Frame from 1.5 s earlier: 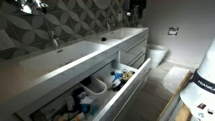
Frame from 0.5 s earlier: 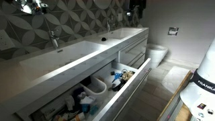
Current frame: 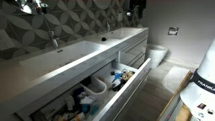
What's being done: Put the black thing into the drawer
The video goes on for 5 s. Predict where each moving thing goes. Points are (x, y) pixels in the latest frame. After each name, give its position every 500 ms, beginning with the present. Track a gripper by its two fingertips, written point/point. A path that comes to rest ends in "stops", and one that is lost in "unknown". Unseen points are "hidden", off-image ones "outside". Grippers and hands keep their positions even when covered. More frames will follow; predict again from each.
small black object: (104, 39) (104, 39) (104, 39) (104, 39) (104, 39) (104, 39) (104, 39) (104, 39) (104, 39) (104, 39) (108, 41)
gripper: (140, 18)/(131, 21) (139, 18)/(130, 20) (123, 19)/(114, 21) (112, 25)/(102, 27) (112, 29)/(102, 32) (111, 30)/(102, 33) (109, 35)/(101, 37) (107, 38)/(98, 39) (105, 39)/(101, 40) (105, 39)/(104, 40) (107, 38)/(106, 38)

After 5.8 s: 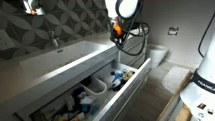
small black object: (119, 47) (120, 54) (120, 61) hidden hidden hidden hidden hidden hidden hidden hidden
gripper: (122, 46)/(120, 47) (125, 56)/(123, 56) (125, 60)/(123, 60) (124, 60)/(123, 60) (120, 64)/(119, 64) (116, 67)/(115, 67) (116, 69)/(115, 69) (117, 69)/(115, 70) (117, 69)/(116, 69) (116, 69)/(114, 69) (115, 68)/(114, 68)

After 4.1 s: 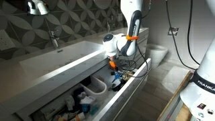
gripper: (117, 69)/(116, 69) (116, 69)/(114, 70) (115, 67)/(114, 68) (114, 67)/(113, 67) (114, 67)/(113, 67) (115, 66)/(113, 67) (118, 66)/(110, 67) (120, 66)/(111, 67) (123, 64)/(114, 66) (126, 63)/(117, 66) (126, 62)/(117, 66)

